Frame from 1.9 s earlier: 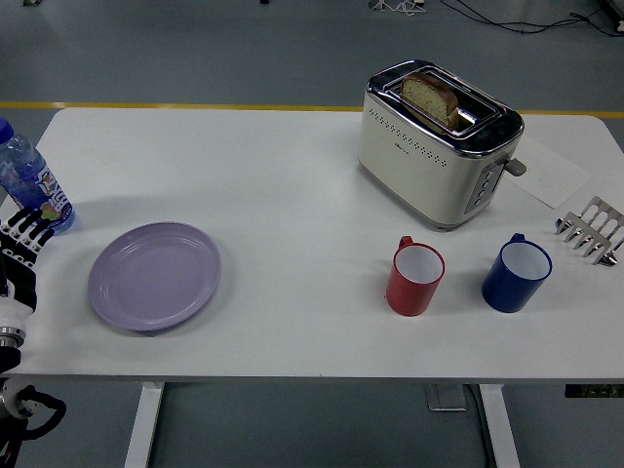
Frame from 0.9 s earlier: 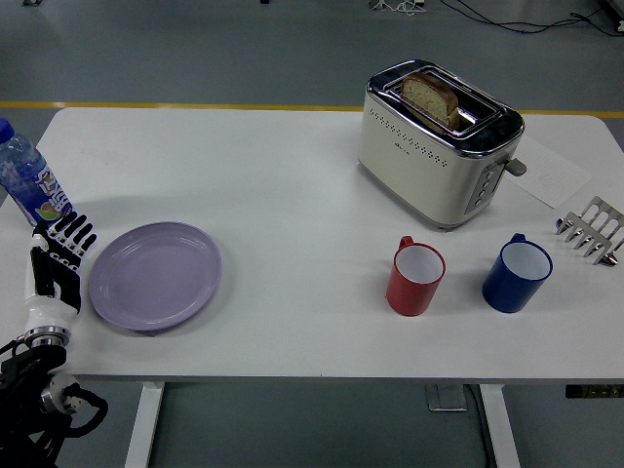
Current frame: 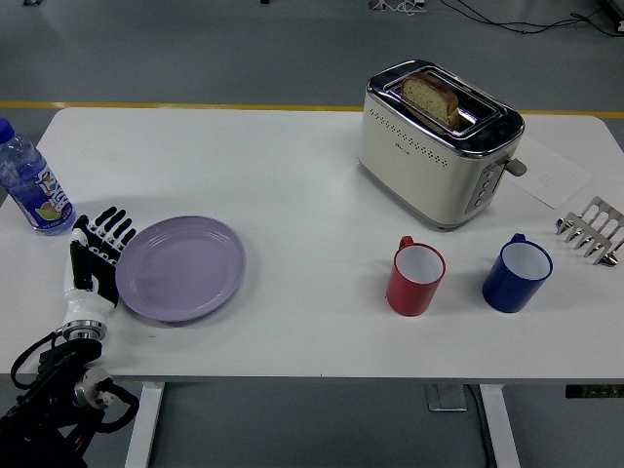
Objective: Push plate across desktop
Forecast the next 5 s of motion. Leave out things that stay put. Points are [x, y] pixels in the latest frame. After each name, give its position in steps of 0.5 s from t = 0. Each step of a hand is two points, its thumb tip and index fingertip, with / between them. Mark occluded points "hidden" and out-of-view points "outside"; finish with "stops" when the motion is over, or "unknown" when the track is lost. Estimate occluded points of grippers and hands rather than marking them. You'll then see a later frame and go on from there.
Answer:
purple plate: [180, 269] [217, 266] [247, 272] [283, 288] [308, 296] [314, 296] stops
black and white robot hand: [84, 216]/[114, 208] [124, 212]/[154, 204] [160, 210]/[190, 204] [203, 218]/[233, 214] [228, 217]/[258, 214] [206, 205]/[237, 201] [121, 191]/[154, 186] [22, 209]/[58, 199] [3, 214]/[38, 203] [11, 221]/[46, 210] [14, 224]/[49, 213]

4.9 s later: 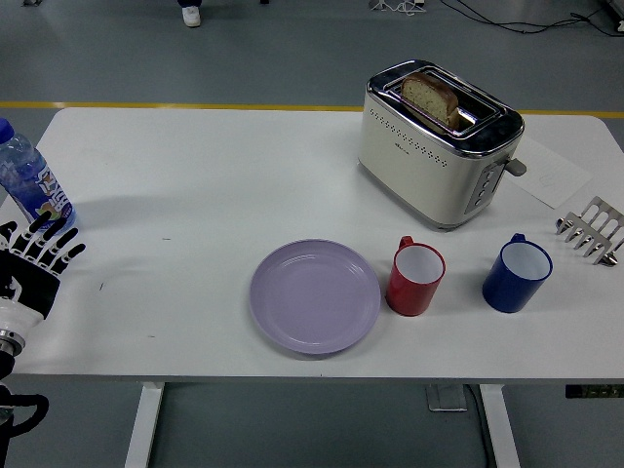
black and white robot hand: [14, 224]/[49, 213] [16, 225]/[51, 214] [9, 223]/[44, 211] [2, 218]/[37, 206] [1, 211]/[31, 199] [0, 206]/[26, 195] [0, 214]/[25, 203] [0, 222]/[26, 212] [0, 225]/[29, 215] [0, 225]/[25, 215] [0, 224]/[19, 214]

